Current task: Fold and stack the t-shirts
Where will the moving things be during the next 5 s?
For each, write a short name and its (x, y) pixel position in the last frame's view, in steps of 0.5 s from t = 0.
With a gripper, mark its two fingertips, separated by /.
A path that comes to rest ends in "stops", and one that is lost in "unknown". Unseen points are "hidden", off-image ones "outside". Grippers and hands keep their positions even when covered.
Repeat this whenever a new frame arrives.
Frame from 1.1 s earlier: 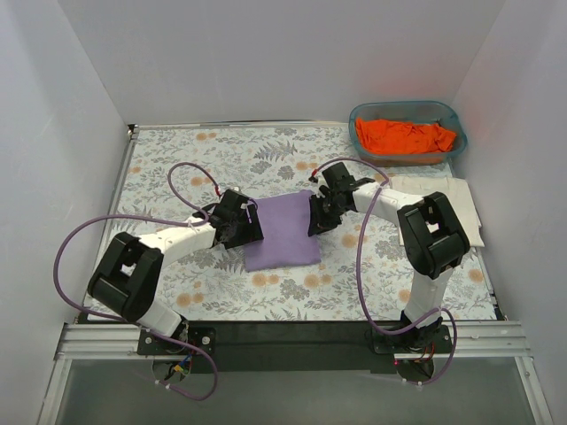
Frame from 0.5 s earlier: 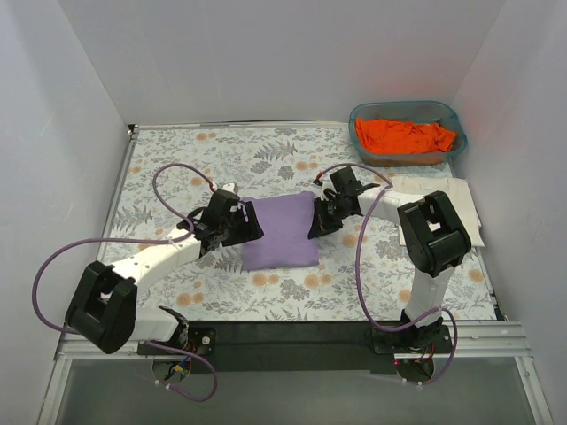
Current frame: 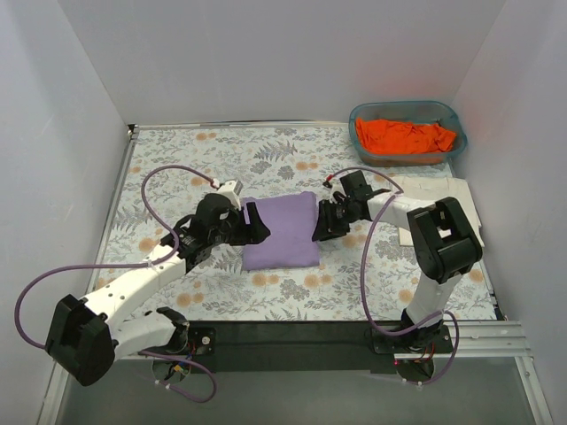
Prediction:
folded purple t-shirt: (281, 231) (281, 231) (280, 230) (280, 228) (279, 227) (279, 227) (279, 227) (279, 227) (279, 227) (305, 230) (356, 217)
robot's left gripper: (252, 233)/(270, 232) (292, 246)/(309, 254) (310, 259)/(322, 270) (309, 258)/(318, 267) (311, 259)/(315, 264) (310, 258)/(313, 260) (310, 253)/(312, 255) (310, 248)/(313, 250) (310, 241)/(313, 243) (287, 225)/(314, 233) (201, 218)/(231, 207)
robot's right gripper: (313, 238)/(320, 238) (337, 225)/(351, 227) (346, 231)/(365, 235) (341, 234)/(359, 241) (332, 231)/(348, 243) (328, 228)/(342, 242) (304, 219)/(318, 230) (292, 220)/(303, 227) (298, 229)/(299, 230) (317, 225)/(319, 225) (374, 205)/(376, 205)

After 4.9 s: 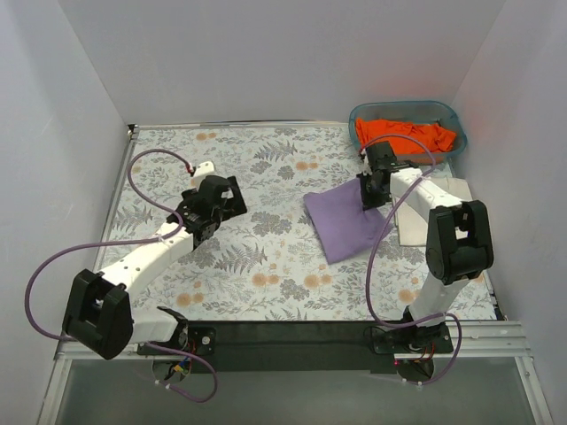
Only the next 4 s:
folded purple t-shirt: (347, 220) (393, 201) (412, 202) (427, 203) (428, 206) stops
robot's left gripper: (209, 211)/(239, 202) (188, 234)/(220, 225) (187, 234)/(218, 225) (188, 236)/(220, 228) (189, 237)/(220, 230) (189, 238)/(220, 230) (179, 219)/(211, 203) (150, 217)/(179, 196) (151, 229)/(178, 206)
robot's right gripper: (366, 208)/(369, 208) (408, 183)/(410, 183) (439, 185)/(442, 184) (449, 192)/(452, 191) (448, 197)/(461, 195) (452, 189)/(484, 188) (456, 160)/(499, 175) (436, 209)/(481, 219) (419, 210)/(463, 212)

